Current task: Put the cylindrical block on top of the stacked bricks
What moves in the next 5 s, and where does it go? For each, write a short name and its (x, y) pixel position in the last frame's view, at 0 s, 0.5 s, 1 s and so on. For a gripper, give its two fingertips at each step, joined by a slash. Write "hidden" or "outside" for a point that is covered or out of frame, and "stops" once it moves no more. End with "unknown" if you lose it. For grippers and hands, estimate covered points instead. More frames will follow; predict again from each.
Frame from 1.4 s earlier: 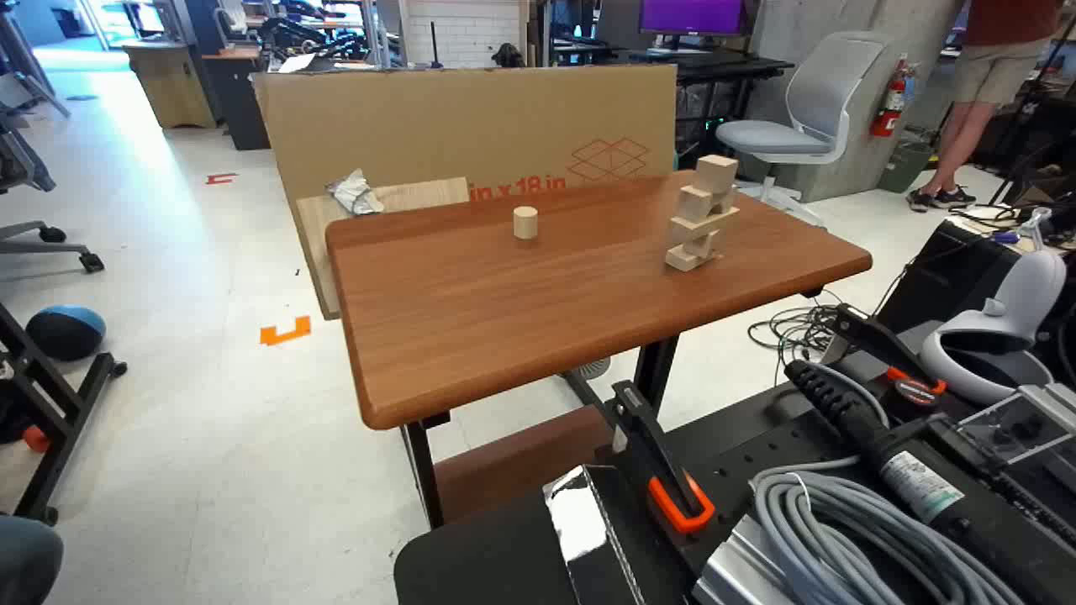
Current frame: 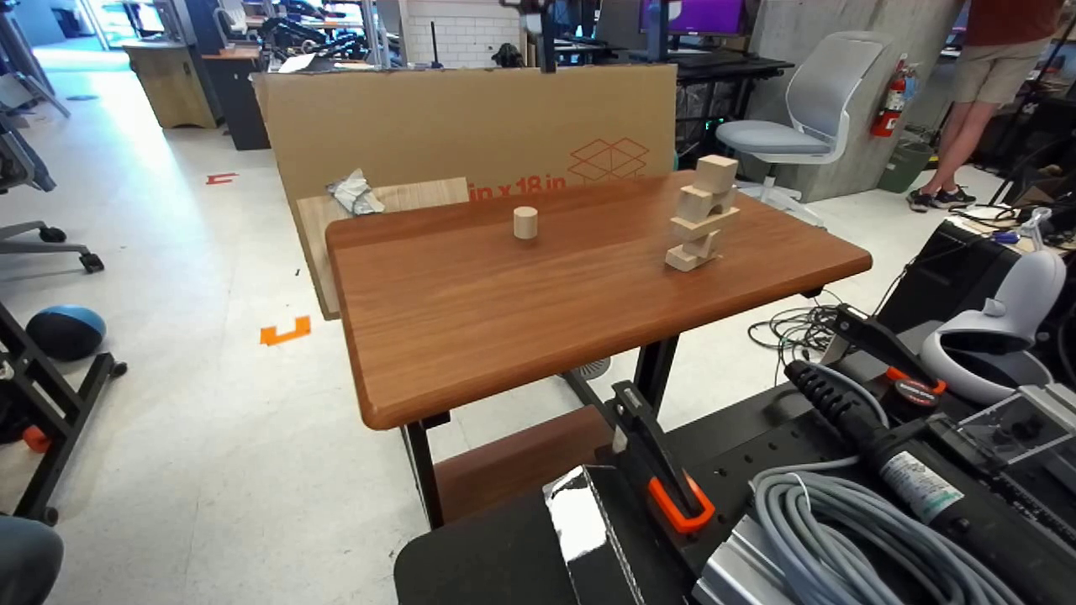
wooden cylindrical block: (525, 222) (525, 222) (525, 222) (525, 222) (525, 222) (525, 222) (525, 222) (518, 214) (528, 138) (580, 86) (650, 96)
gripper: (655, 58)/(555, 72) (623, 126)/(547, 144) (595, 163)/(530, 183) (569, 184)/(509, 205) (568, 200)/(511, 222) (563, 203)/(508, 224) (556, 221)/(517, 236) (537, 217)/(520, 225) (547, 147)/(527, 153) (602, 90)/(578, 92) (676, 102)/(650, 103)

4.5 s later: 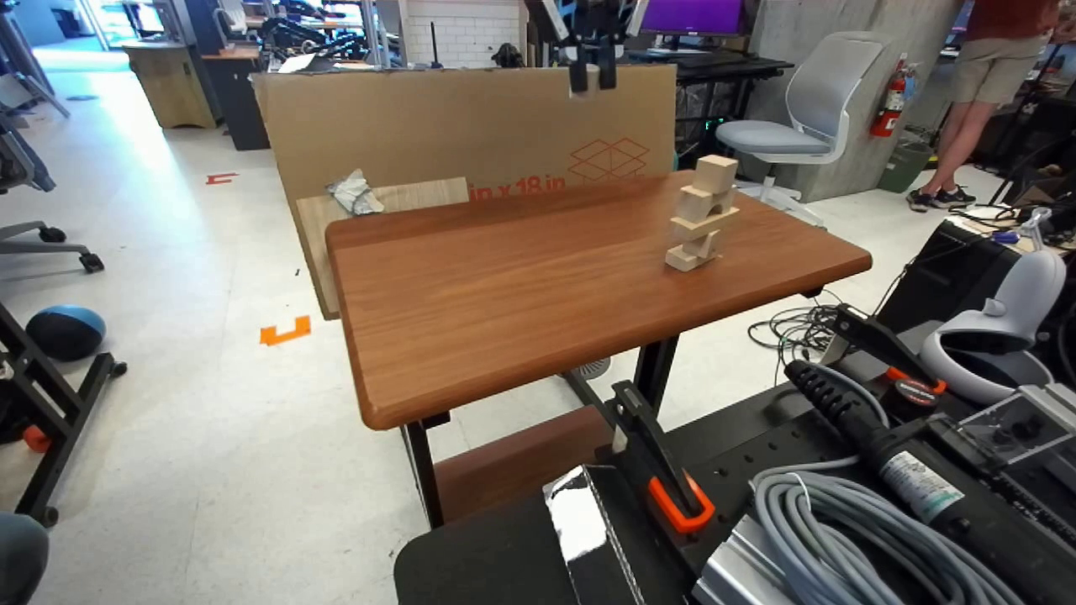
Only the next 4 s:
wooden cylindrical block: (583, 82) (654, 97) (691, 111) (719, 118) (737, 129) (737, 134) (733, 138) (728, 142) (725, 145)
gripper: (607, 89)/(583, 92) (680, 103)/(653, 105) (715, 116)/(686, 118) (746, 126)/(716, 128) (764, 138)/(733, 140) (761, 139)/(730, 140) (758, 145)/(727, 146) (749, 151)/(718, 153) (764, 136)/(687, 141)

